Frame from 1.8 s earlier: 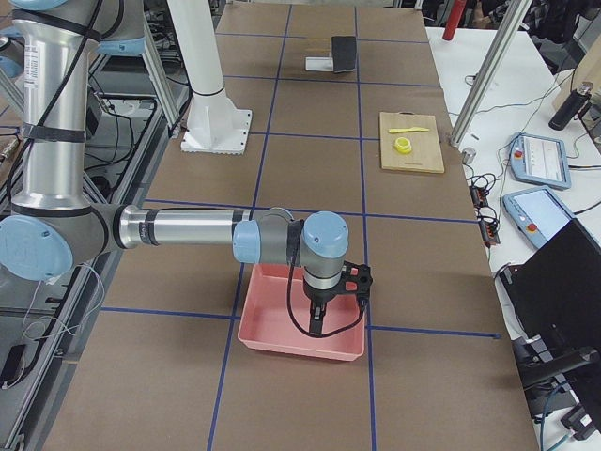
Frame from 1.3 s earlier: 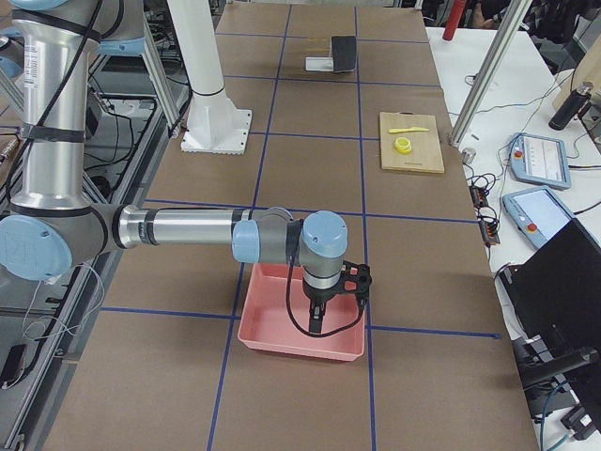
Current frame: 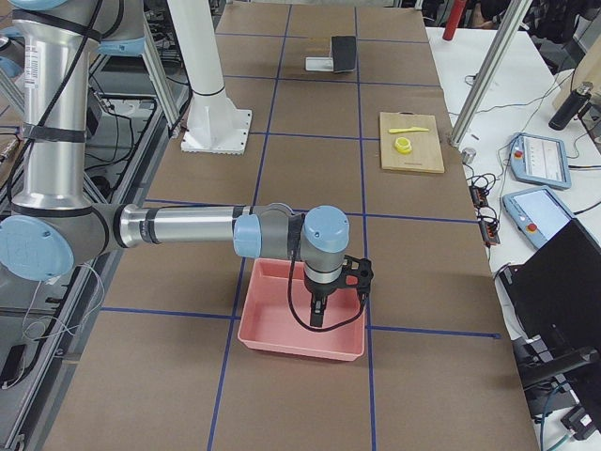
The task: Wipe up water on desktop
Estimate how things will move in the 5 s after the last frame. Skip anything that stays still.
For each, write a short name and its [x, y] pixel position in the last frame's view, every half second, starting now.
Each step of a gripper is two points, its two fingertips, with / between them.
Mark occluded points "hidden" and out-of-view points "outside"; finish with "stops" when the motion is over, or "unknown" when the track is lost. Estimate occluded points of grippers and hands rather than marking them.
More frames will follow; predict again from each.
dark grey cloth: [344, 54] [344, 54] [344, 54] [344, 54] [344, 54] [344, 54] [344, 54] [345, 47] [346, 39] [347, 30] [358, 37]
robot's left gripper: outside/[333, 2] outside/[334, 2] outside/[337, 3] [340, 10]/[342, 14] [336, 30]/[340, 33] [337, 37]/[340, 39] [337, 41]/[339, 42] [338, 43]/[338, 43] [337, 38]/[337, 38] [342, 18]/[343, 18] [358, 19]/[358, 18]
robot's right gripper: [321, 287]/[317, 321] [322, 285]/[319, 318] [324, 282]/[321, 315] [329, 273]/[327, 305] [330, 268]/[328, 301] [333, 265]/[331, 297] [334, 263]/[333, 296] [335, 262]/[333, 295] [335, 259]/[333, 291] [340, 245]/[340, 277] [347, 203]/[356, 231]

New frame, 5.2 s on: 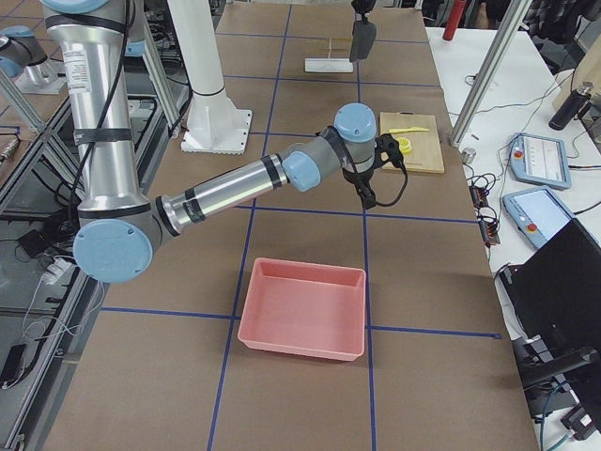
dark grey cloth: [362, 40] [360, 64] [354, 84] [343, 98] [335, 107] [332, 111] [329, 112] [329, 114] [336, 134] [346, 183] [341, 213]
robot's left gripper: [361, 29]/[362, 29] [361, 57]/[362, 56] [352, 76]/[353, 75] [343, 87]/[343, 87] [337, 93]/[338, 93] [333, 97]/[334, 97] [332, 100]/[333, 100] [334, 100]/[341, 100] [339, 90]/[358, 89] [344, 66]/[361, 67] [348, 52]/[363, 54]
robot's right gripper: [353, 179]/[366, 205] [352, 131]/[371, 150] [330, 114]/[349, 127] [318, 105]/[336, 117] [315, 102]/[334, 114] [315, 102]/[332, 114] [321, 106]/[327, 111] [323, 107]/[324, 108] [331, 125]/[331, 125] [343, 172]/[344, 172] [338, 214]/[338, 214]

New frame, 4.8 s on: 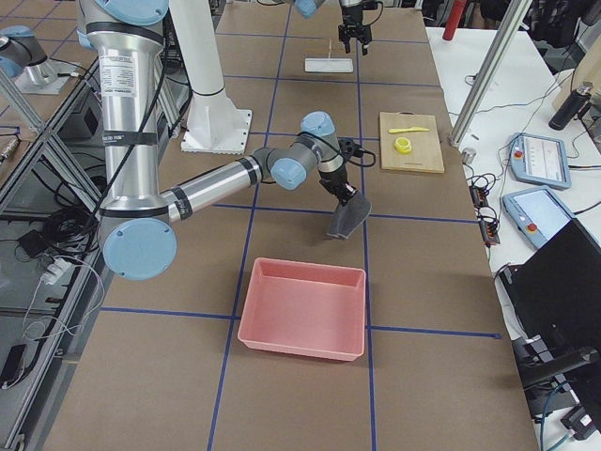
dark grey cloth: [349, 216] [329, 209] [308, 203] [302, 198] [302, 194] [314, 197] [331, 201] [340, 202] [322, 194] [305, 186] [313, 202]
robot's left gripper: [346, 57]/[362, 59] [350, 48]/[364, 50] [352, 45]/[365, 48] stops
robot's right gripper: [343, 203]/[344, 203] [326, 214]/[327, 214] [301, 197]/[302, 197] [278, 171]/[279, 171] [294, 179]/[295, 179] [325, 197]/[325, 198] [350, 202]/[351, 203] [335, 188]/[336, 188] [311, 169]/[311, 170] [293, 168]/[293, 169] [306, 192]/[307, 192]

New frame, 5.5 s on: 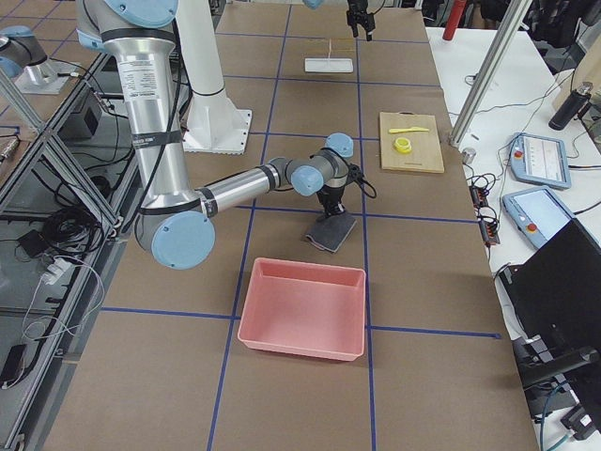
dark grey cloth: [332, 230] [341, 226] [351, 223] [348, 238] [331, 277] [313, 315] stops
robot's left gripper: [354, 41]/[366, 45] [354, 41]/[366, 45] [355, 31]/[366, 35] [350, 7]/[354, 15] outside outside outside outside stops
robot's right gripper: [327, 215]/[328, 216] [357, 196]/[358, 197] [362, 192]/[363, 193] [348, 227]/[349, 228] [317, 275]/[318, 276] [307, 283]/[310, 297] [317, 280]/[324, 312] [327, 277]/[331, 309] [337, 273]/[341, 305] [341, 275]/[342, 308] [343, 279]/[343, 312]

